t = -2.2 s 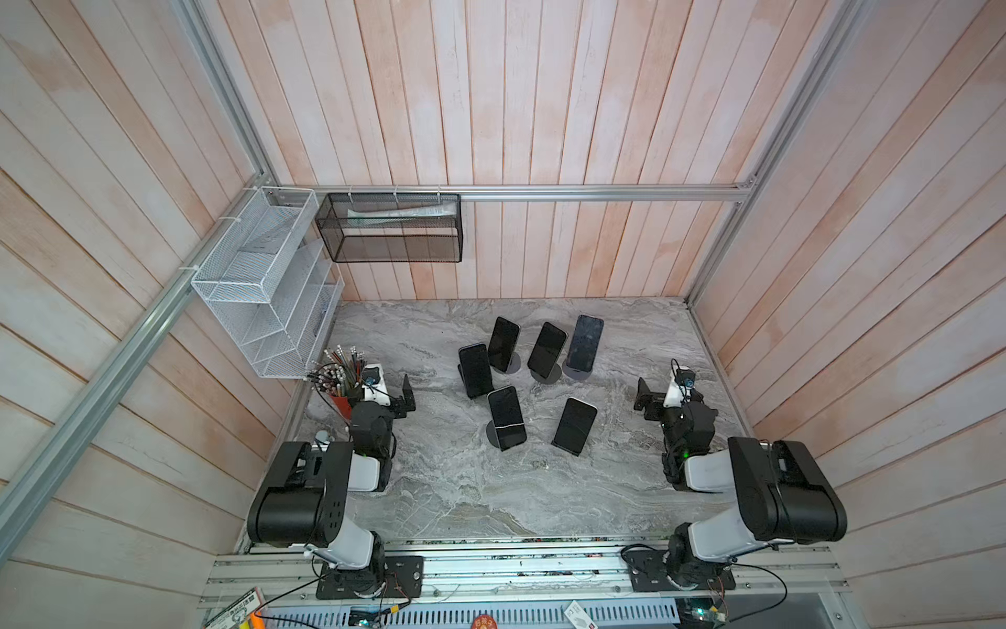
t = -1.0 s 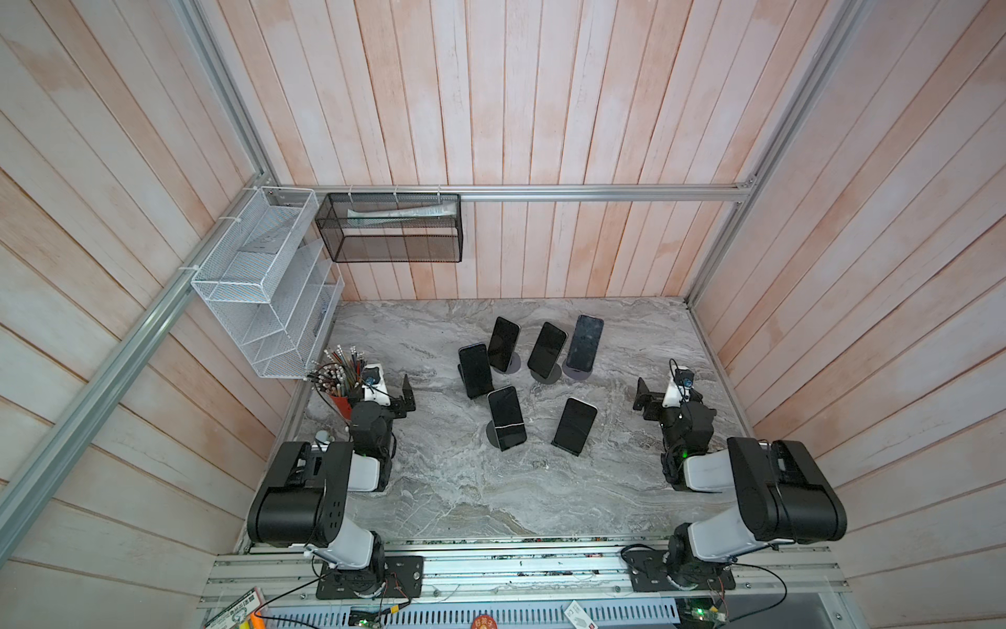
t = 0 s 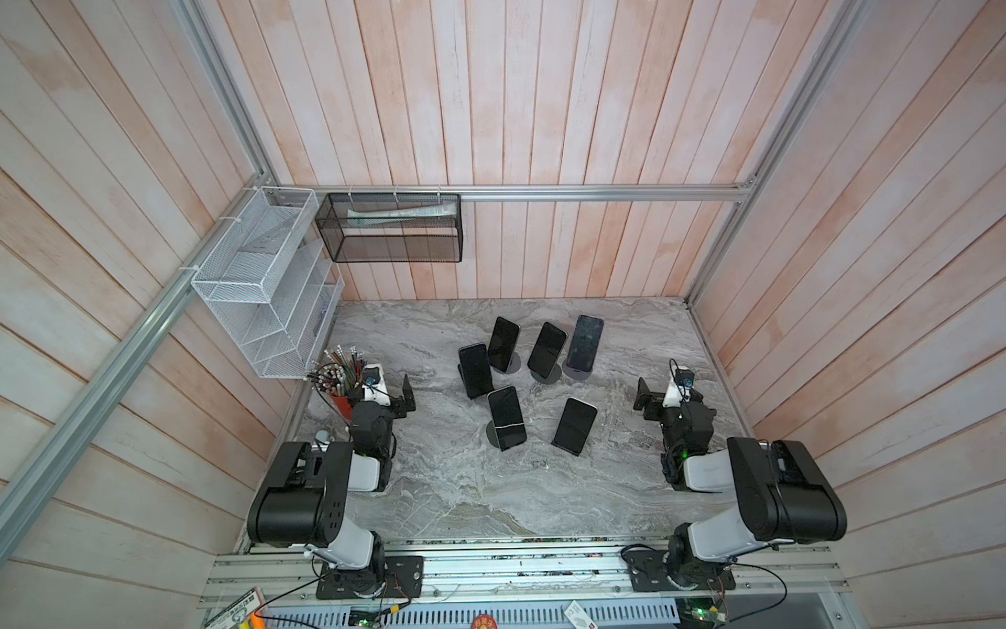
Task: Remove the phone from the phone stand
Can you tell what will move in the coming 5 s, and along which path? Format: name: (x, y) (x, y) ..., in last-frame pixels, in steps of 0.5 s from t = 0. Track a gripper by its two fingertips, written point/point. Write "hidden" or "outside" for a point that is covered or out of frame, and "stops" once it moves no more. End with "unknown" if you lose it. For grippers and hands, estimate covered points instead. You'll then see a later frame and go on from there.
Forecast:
robot's left gripper: (367, 380)/(406, 376) (362, 350)/(406, 349) (360, 349)/(397, 336) (416, 370)/(439, 359) (472, 429)/(498, 431) (468, 432)/(499, 432) (425, 438)/(454, 426) (420, 440)/(446, 428) (424, 441)/(452, 428) (426, 444)/(456, 430) (428, 447)/(461, 433)
robot's right gripper: (641, 380)/(678, 383) (660, 344)/(700, 352) (667, 338)/(685, 353) (625, 369)/(646, 375) (586, 398)/(603, 397) (565, 419)/(578, 418) (521, 398)/(546, 393) (501, 389)/(531, 380) (509, 388)/(540, 380) (489, 386)/(524, 375) (487, 393)/(521, 381)

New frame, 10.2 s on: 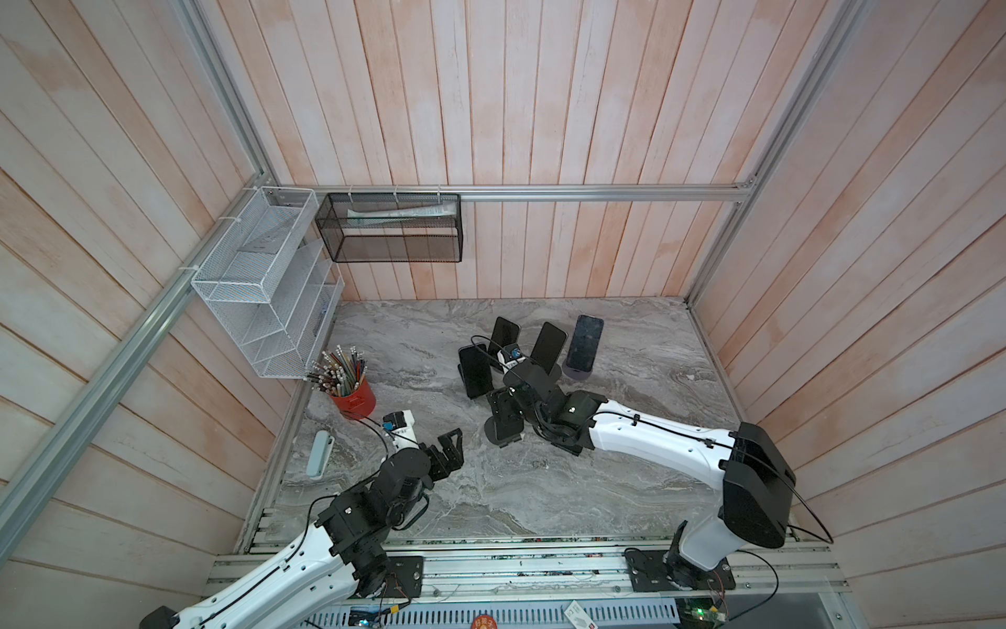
black smartphone: (508, 412) (525, 397) (559, 374) (628, 376) (648, 409) (646, 423) (637, 431) (632, 438) (629, 445) stops
robot's left gripper: (426, 445)/(460, 432) (434, 426)/(470, 415) (451, 395)/(489, 389) (458, 403)/(494, 399) (460, 415)/(493, 407) (459, 418)/(488, 407) (464, 409)/(494, 398) (452, 404)/(480, 391) (464, 408)/(492, 396) (470, 392)/(497, 381) (468, 380)/(498, 372)
robot's right gripper: (488, 396)/(516, 386) (505, 383)/(534, 374) (538, 347)/(572, 339) (625, 344)/(662, 343) (630, 390)/(664, 389) (628, 400)/(659, 401) (619, 408)/(647, 409) (612, 409)/(639, 410) (610, 425)/(637, 426) (605, 421)/(635, 422) (600, 417)/(631, 418)

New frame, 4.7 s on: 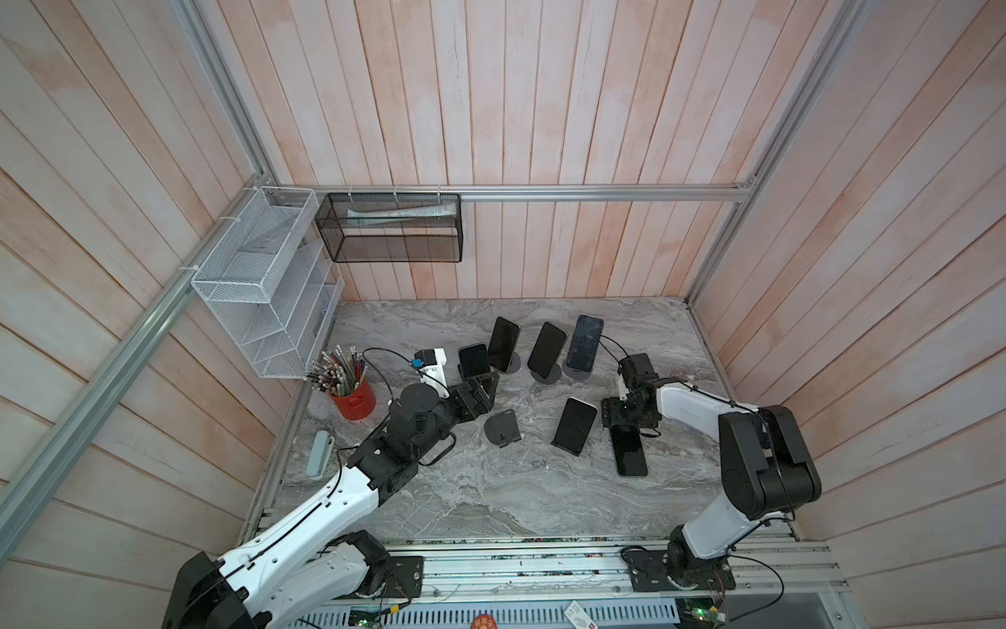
grey round-base phone stand: (503, 428) (503, 428) (503, 428) (503, 428) (503, 428) (503, 428) (503, 428) (503, 428) (503, 428) (503, 420) (523, 366)
robot's left gripper: (468, 384)/(497, 375) (462, 379)/(492, 370) (441, 403)/(467, 382) (470, 434)/(494, 418) (477, 429)/(512, 415) (437, 427)/(468, 408) (425, 438)/(456, 418) (435, 439)/(468, 420) (436, 433)/(468, 414) (435, 431)/(467, 413) (439, 421)/(472, 405)
robot's right gripper: (603, 420)/(634, 421) (603, 407)/(635, 409) (626, 363)/(660, 372) (613, 407)/(637, 414) (609, 405)/(641, 412) (533, 397)/(571, 389) (494, 410)/(531, 400) (486, 421)/(520, 408) (488, 422)/(509, 414) (491, 412)/(512, 405) (514, 355)/(538, 349)

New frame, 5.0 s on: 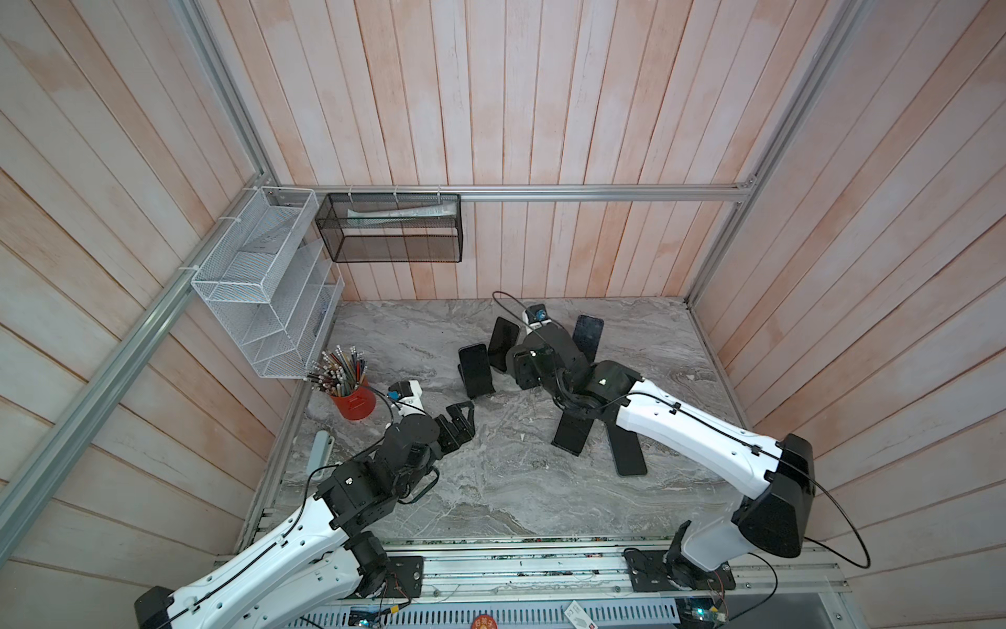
grey round-base phone stand: (523, 366) (621, 327) (671, 348) (673, 360) (670, 366) stops
robot's left gripper: (439, 421)/(472, 405) (441, 415)/(474, 399) (449, 419)/(482, 405) (453, 406)/(484, 394) (444, 395)/(473, 382) (452, 396)/(479, 386) (460, 396)/(485, 385) (453, 396)/(478, 384) (451, 406)/(476, 391) (455, 421)/(479, 405) (453, 422)/(477, 408)
robot's right gripper: (514, 355)/(538, 349) (614, 312)/(641, 315) (669, 336)/(690, 345) (669, 349)/(688, 358) (660, 352)/(687, 365) (683, 321)/(709, 333) (652, 367)/(653, 367) (615, 389)/(624, 393) (617, 414)/(624, 417) (607, 420)/(616, 425) (607, 415)/(612, 418)

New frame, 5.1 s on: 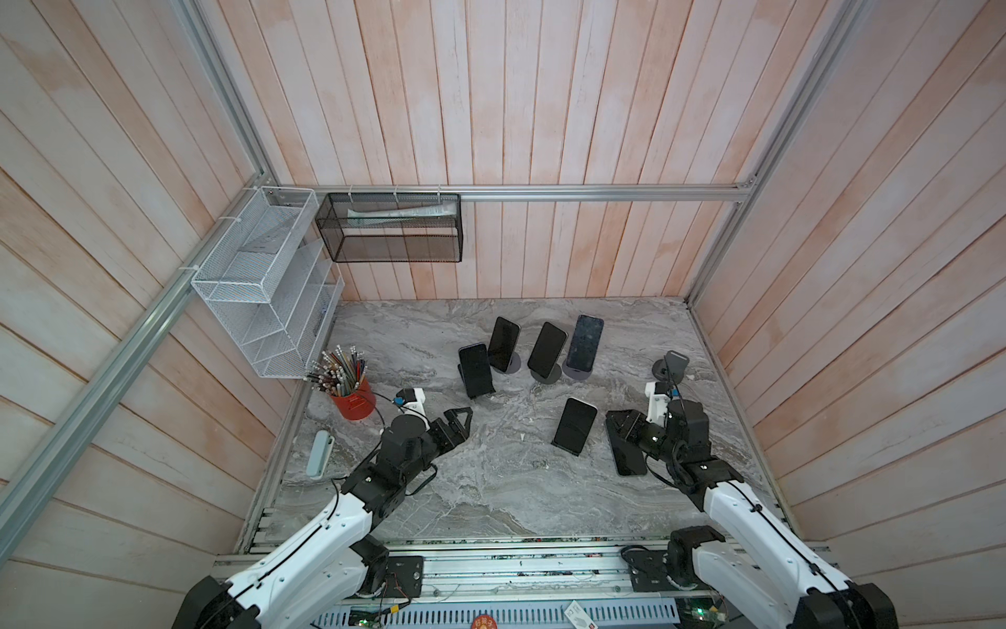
robot's left gripper: (447, 425)/(471, 411) (434, 447)/(457, 430) (432, 452)/(455, 434) (435, 458)/(458, 439) (446, 451)/(466, 433) (449, 445)/(469, 427) (453, 443)/(472, 426) (452, 439)/(471, 424) (453, 440)/(472, 425) (452, 437)/(473, 423) (454, 441)/(477, 430)
robot's right gripper: (608, 414)/(613, 417) (595, 426)/(602, 430) (594, 424)/(599, 427) (599, 425)/(599, 425) (595, 427)/(595, 427) (593, 422)/(594, 423) (585, 417)/(585, 418) (575, 415)/(576, 415) (577, 414)/(577, 415) (613, 371)/(628, 376) (587, 394)/(614, 399)

